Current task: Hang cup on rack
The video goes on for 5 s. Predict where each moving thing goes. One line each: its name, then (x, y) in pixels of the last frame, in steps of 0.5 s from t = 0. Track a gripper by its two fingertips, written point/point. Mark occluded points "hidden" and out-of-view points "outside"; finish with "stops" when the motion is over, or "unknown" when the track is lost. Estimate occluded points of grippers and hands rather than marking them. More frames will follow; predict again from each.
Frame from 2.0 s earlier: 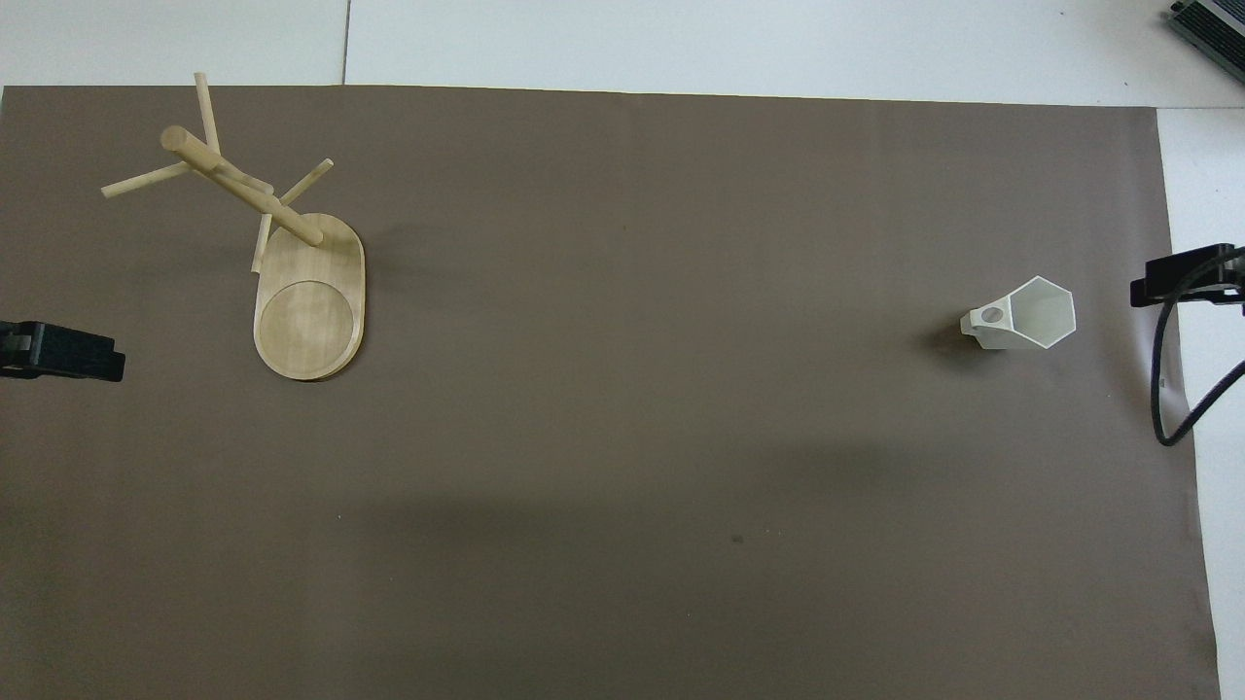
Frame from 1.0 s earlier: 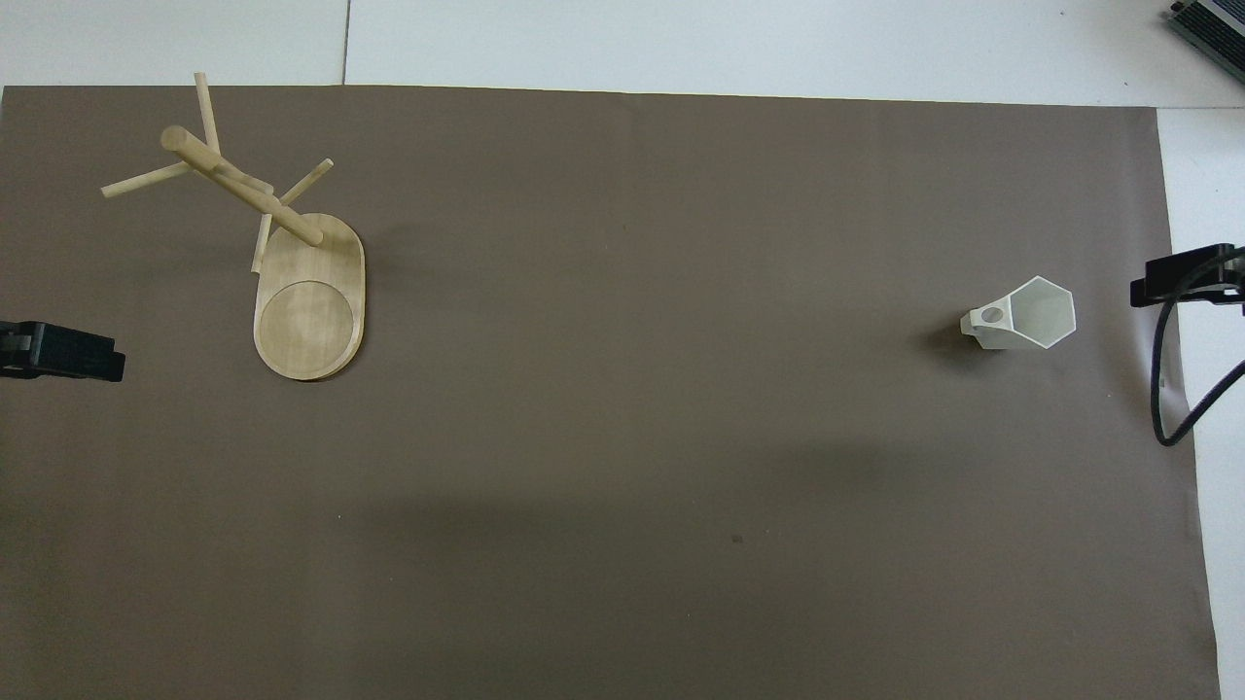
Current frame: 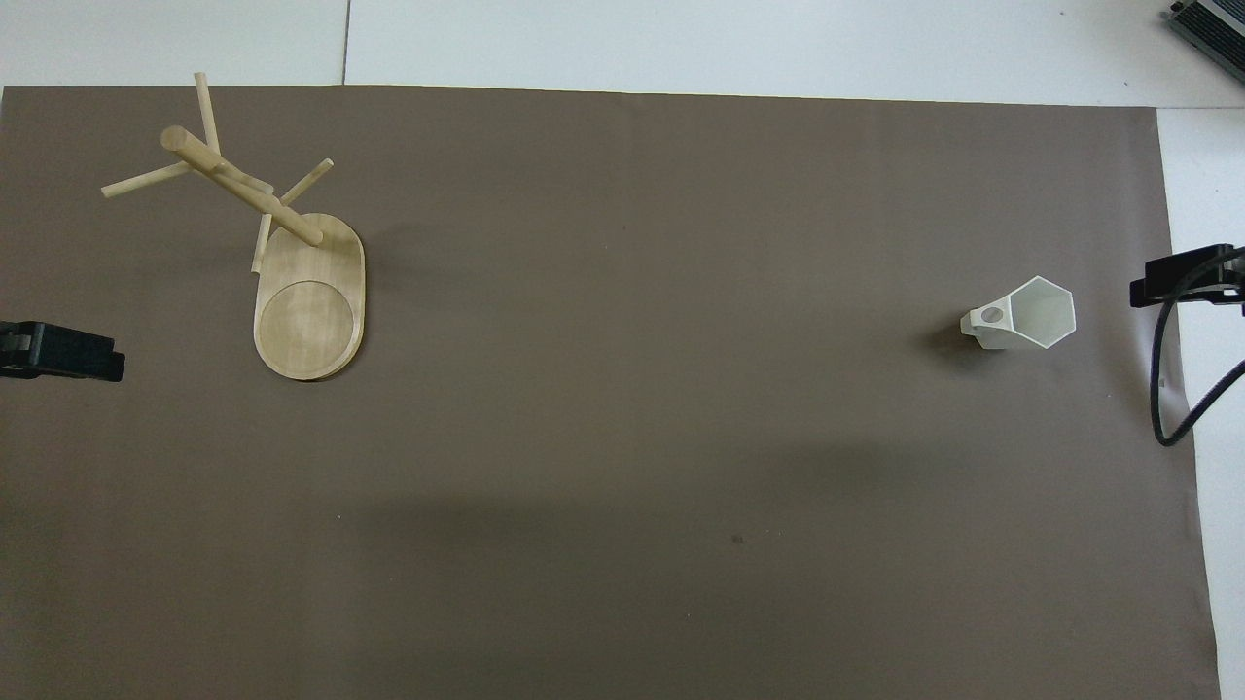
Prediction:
robot's right gripper: (1242, 304)/(1140, 294) (1241, 305)/(1140, 295) (1225, 304)/(1127, 293) (1193, 313)/(1104, 300) (1148, 324)/(1069, 313) (1132, 308)/(1056, 301) (1117, 310)/(1043, 308) (1111, 311)/(1038, 316) (1105, 317)/(1033, 321) (1105, 318)/(1033, 322) (1086, 318)/(1043, 321)

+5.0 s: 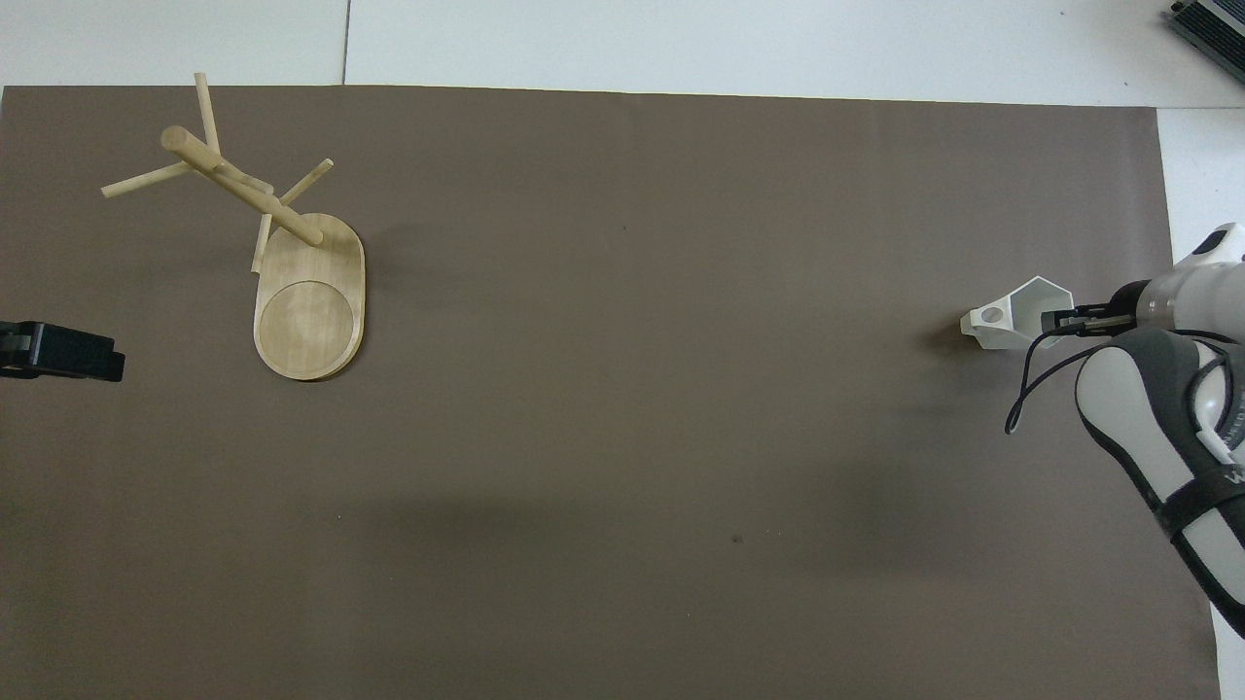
white hexagonal cup: (1023, 315) (1025, 317) (1031, 317) (1040, 316) (1072, 310) (1082, 307) (1085, 315) (1078, 323) (1042, 347) (938, 370) (816, 390)
robot's left gripper: (108, 366)/outside (108, 366)/outside (108, 366)/outside (108, 366)/outside (108, 366)/outside (113, 378)/outside (145, 430)/(32, 439) (196, 450)/(99, 506) (224, 429)/(160, 525) (237, 415)/(188, 524) (243, 391)/(209, 507)
robot's right gripper: (1085, 318)/(1043, 321) (1072, 320)/(1058, 321) (1071, 317)/(1066, 318) (1080, 319)/(1077, 319) (1120, 310)/(1116, 311) (1131, 302)/(1126, 302) (1144, 315)/(1139, 315) (1121, 327)/(1116, 327) (1086, 358)/(1081, 357) (995, 370)/(992, 370) (825, 402)/(822, 401)

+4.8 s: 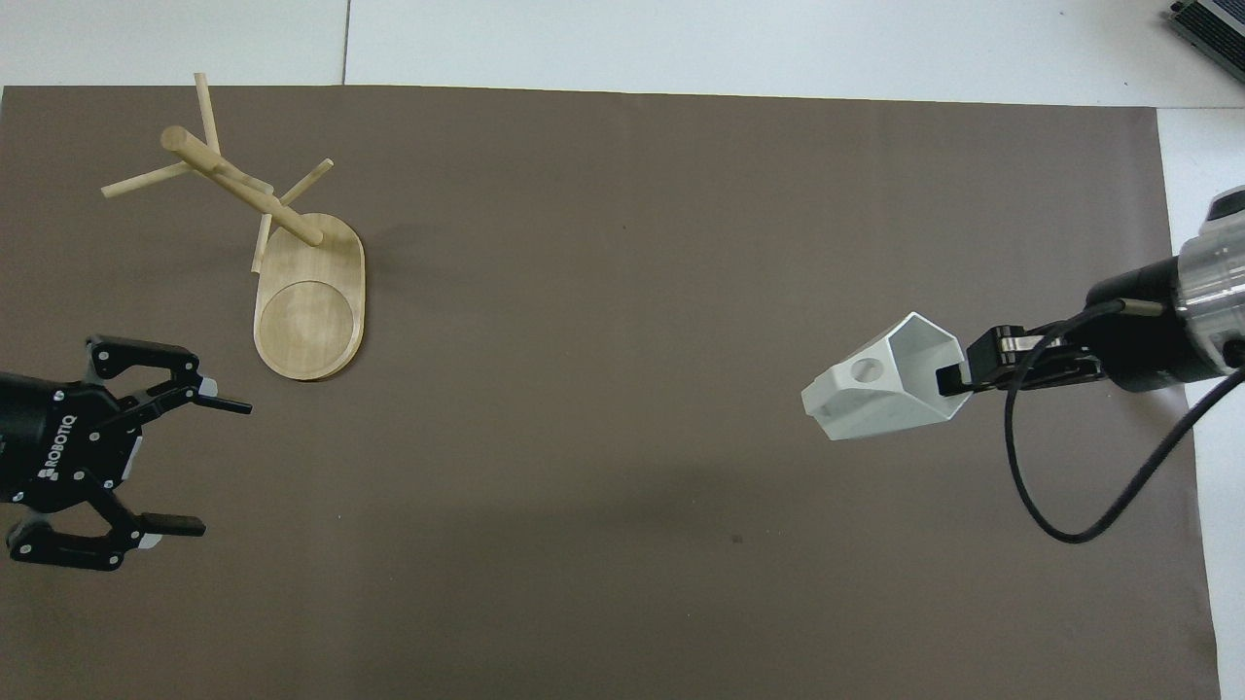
white hexagonal cup: (889, 379) (712, 404) (538, 404) (459, 425) (449, 433) (451, 434) (457, 430) (456, 431) (446, 428) (407, 412) (351, 364)
robot's left gripper: (241, 403)/(201, 517) (267, 374)/(247, 493) (310, 372)/(304, 488) (393, 370)/(393, 485) (394, 373)/(394, 487) (425, 388)/(422, 503) (445, 399)/(440, 511) (448, 405)/(446, 494) (442, 405)/(441, 492) (364, 392)/(370, 470) (305, 347)/(333, 409)
robot's right gripper: (902, 390)/(898, 389) (746, 412)/(742, 411) (633, 415)/(628, 413) (546, 441)/(541, 439) (542, 451)/(537, 448) (544, 450)/(540, 448) (547, 447)/(543, 445) (547, 449)/(543, 446) (567, 456)/(527, 433) (600, 466)/(512, 418) (608, 462)/(519, 414)

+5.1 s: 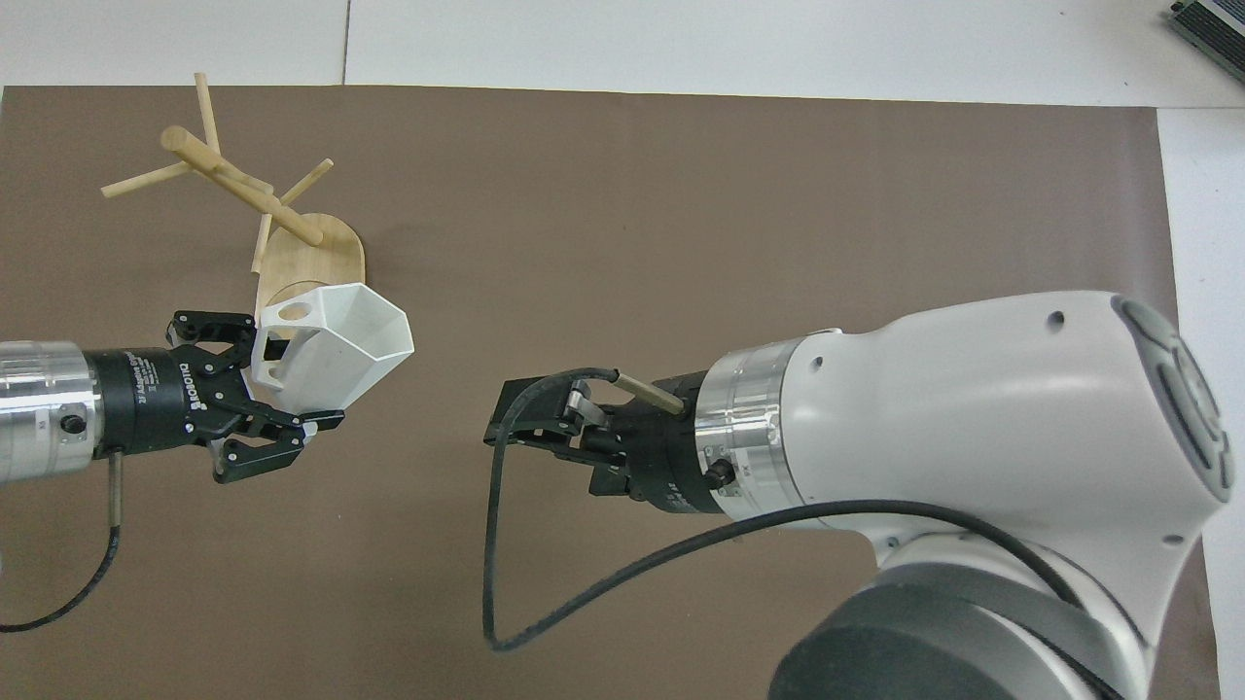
white hexagonal cup: (335, 346) (333, 288) (356, 274) (344, 247) (340, 211) (329, 199) (322, 195) (310, 193) (291, 186) stops
robot's left gripper: (307, 335)/(341, 392) (301, 299)/(346, 348) (321, 282)/(368, 329) (313, 263)/(364, 304) (313, 232)/(366, 264) (304, 221)/(358, 250) (295, 221)/(349, 244) (279, 216)/(334, 236) (277, 216)/(332, 233) (265, 216)/(321, 230) (247, 213)/(319, 229)
robot's right gripper: (625, 452)/(536, 407) (720, 389)/(632, 356) (860, 315)/(776, 294) (1024, 271)/(941, 263) (1125, 262)/(1042, 267) (1196, 267)/(1110, 272) (1241, 278)/(1144, 290) outside/(1150, 312) outside/(1151, 328) outside/(1147, 338) (1227, 321)/(1124, 316)

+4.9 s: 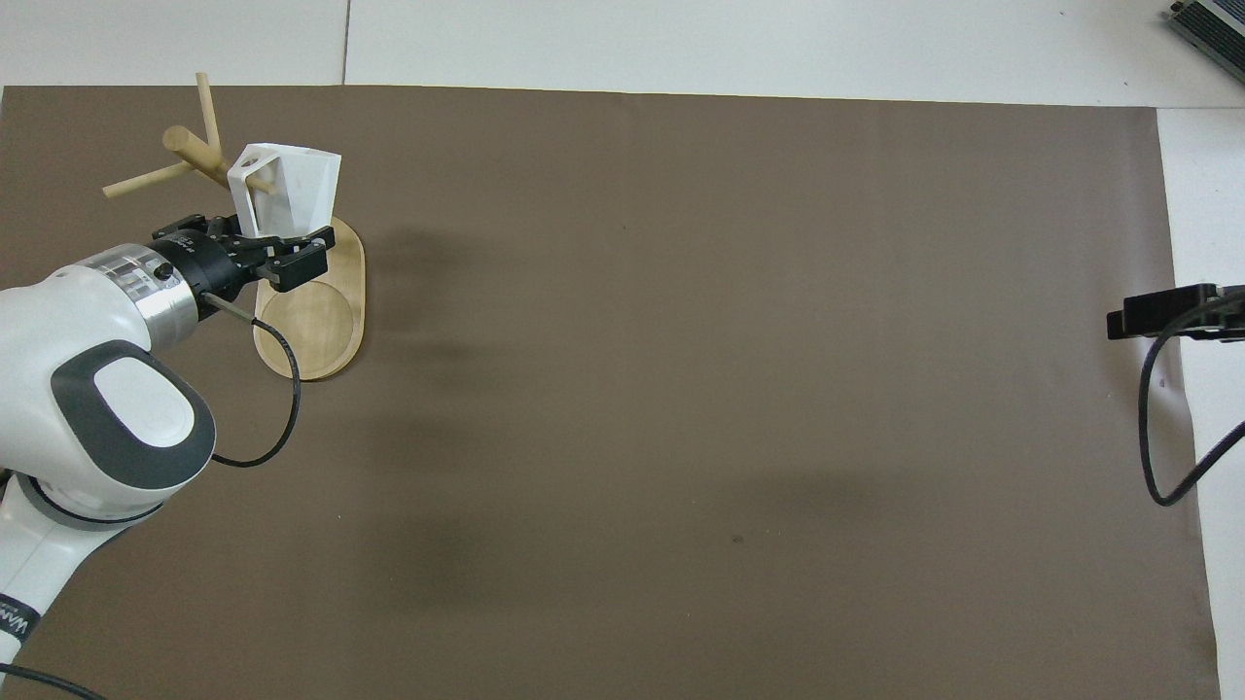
robot's left gripper: (251, 216)/(324, 232) (188, 203)/(262, 221) (120, 207)/(202, 251) (75, 199)/(147, 275) (63, 209)/(91, 310) (77, 231)/(54, 330) (90, 265)/(13, 336) (136, 293)/(30, 312) (140, 346)/(21, 340) (119, 349)/(2, 346) (124, 355)/(8, 345)
robot's right gripper: (1219, 326)/(1117, 322) (1231, 315)/(1127, 310) (1228, 315)/(1125, 310) (1237, 316)/(1134, 310) (1235, 316)/(1133, 309) outside/(1143, 306) outside/(1144, 305) outside/(1148, 306) outside/(1149, 322) outside/(1151, 336) outside/(1149, 336)

